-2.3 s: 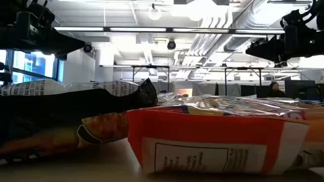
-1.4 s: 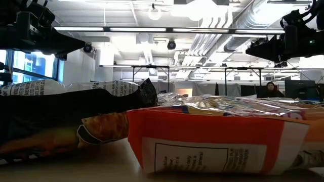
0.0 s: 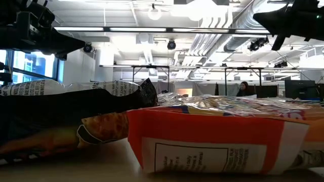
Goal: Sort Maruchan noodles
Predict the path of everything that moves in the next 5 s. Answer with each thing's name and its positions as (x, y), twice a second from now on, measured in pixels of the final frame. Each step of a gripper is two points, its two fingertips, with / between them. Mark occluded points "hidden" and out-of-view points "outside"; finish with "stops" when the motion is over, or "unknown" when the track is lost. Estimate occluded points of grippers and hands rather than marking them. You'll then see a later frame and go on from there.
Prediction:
yellow Maruchan ramen packet: hidden hidden hidden hidden hidden (247, 98) (244, 88) (231, 81) (218, 76) (211, 62) (206, 40)
robot's right gripper: (253, 16)/(253, 16) (232, 62)/(232, 62) (242, 83)/(249, 85) (245, 101)/(249, 107) (250, 112)/(252, 116) (233, 94)/(233, 94) (229, 66)/(229, 66) (230, 88)/(230, 88) (204, 51)/(204, 51) (211, 46)/(211, 46) (200, 15)/(200, 15)

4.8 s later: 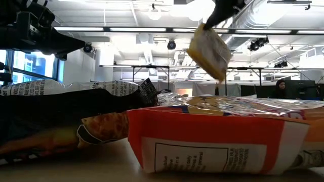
yellow Maruchan ramen packet: (210, 53) (202, 24) (196, 5) (192, 28) (183, 53) (173, 77) (171, 85) (173, 90) (174, 93) (175, 93) (168, 85)
robot's right gripper: (205, 28)/(205, 28) outside outside (192, 16)/(192, 16) (173, 51)/(173, 51) (171, 69)/(171, 69) (170, 75)/(170, 75) (170, 79)/(170, 79) (172, 83)/(172, 83) (170, 82)/(170, 82) (165, 72)/(165, 72)

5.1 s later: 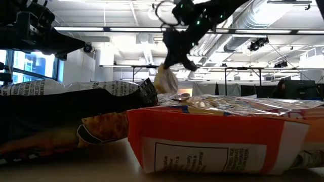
yellow Maruchan ramen packet: (167, 83) (178, 71) (179, 58) (172, 46) (170, 27) (169, 6) (171, 8) (176, 11) (179, 13) (176, 14) (170, 30)
robot's left gripper: (85, 44)/(85, 44) (85, 44)/(85, 44) (85, 44)/(85, 44) (85, 33)/(85, 33) (93, 32)/(93, 31) (112, 25)/(107, 14) (146, 12)/(143, 6) (167, 20)/(165, 18) (171, 15)/(168, 14) (169, 14)/(169, 14) (168, 33)/(168, 33)
robot's right gripper: (164, 66)/(164, 66) (180, 51)/(180, 51) (180, 29)/(180, 29) (174, 17)/(174, 17) outside outside outside outside outside outside (168, 3)/(168, 4)

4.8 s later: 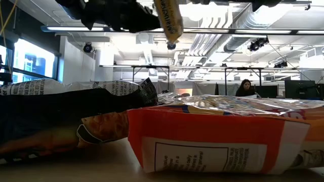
yellow Maruchan ramen packet: (169, 14) (172, 54) (180, 90) hidden hidden hidden hidden hidden hidden hidden hidden
robot's left gripper: (169, 24)/(169, 24) (165, 42)/(165, 42) (162, 51)/(162, 51) (151, 70)/(151, 70) (159, 59)/(159, 56) (175, 77)/(176, 73) (177, 88)/(182, 85) (188, 101)/(194, 100) (192, 106)/(193, 107) (193, 90)/(193, 90) (197, 66)/(197, 66)
robot's right gripper: outside (175, 27)/(175, 32) (181, 49)/(189, 61) (194, 71)/(203, 79) (208, 80)/(210, 82) (193, 71)/(193, 71) (195, 74)/(195, 74) (202, 60)/(202, 60) (204, 59)/(204, 59) (225, 68)/(225, 68) (230, 80)/(231, 84)

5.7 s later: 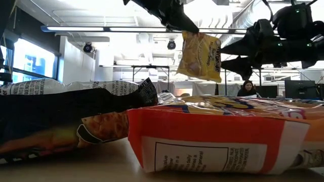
yellow Maruchan ramen packet: (200, 56) (198, 67) (201, 85) hidden hidden hidden hidden hidden hidden hidden (191, 100)
robot's left gripper: (198, 30)/(198, 30) (198, 24)/(198, 24) (190, 15)/(190, 15) (169, 64)/(169, 63) (168, 68)/(169, 66) (167, 70)/(168, 68) (169, 83)/(170, 78) (183, 88)/(186, 84) (189, 106)/(192, 104) (191, 105)/(191, 105) (197, 89)/(197, 89)
robot's right gripper: (218, 51)/(215, 64) (199, 43)/(196, 54) (198, 42)/(197, 42) (212, 88)/(212, 90) (217, 110)/(224, 116) (212, 110)/(212, 110) (199, 96)/(199, 96) (209, 88)/(210, 89) (217, 76)/(218, 77) (215, 82)/(221, 87) (217, 94)/(221, 102)

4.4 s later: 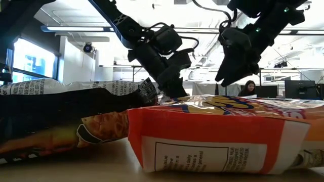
yellow Maruchan ramen packet: hidden (191, 101) (192, 97) (195, 93) (198, 84) (200, 73) (202, 62) (225, 51) (236, 71) (239, 87) (237, 89)
robot's left gripper: (191, 106)/(191, 105) (197, 91)/(197, 91) (200, 85)/(200, 85) (203, 78)/(203, 78) (203, 77)/(203, 77) (196, 69)/(196, 69) (161, 39)/(161, 39) (139, 36)/(138, 36) stops
robot's right gripper: (215, 81)/(221, 86) (220, 95)/(225, 100) (219, 86)/(220, 97) (216, 92)/(217, 103) (202, 97)/(201, 109) (198, 98)/(198, 103) (195, 60)/(195, 66) (219, 51)/(222, 54) (236, 81)/(239, 81) (236, 91)/(239, 91) (237, 93)/(241, 93)

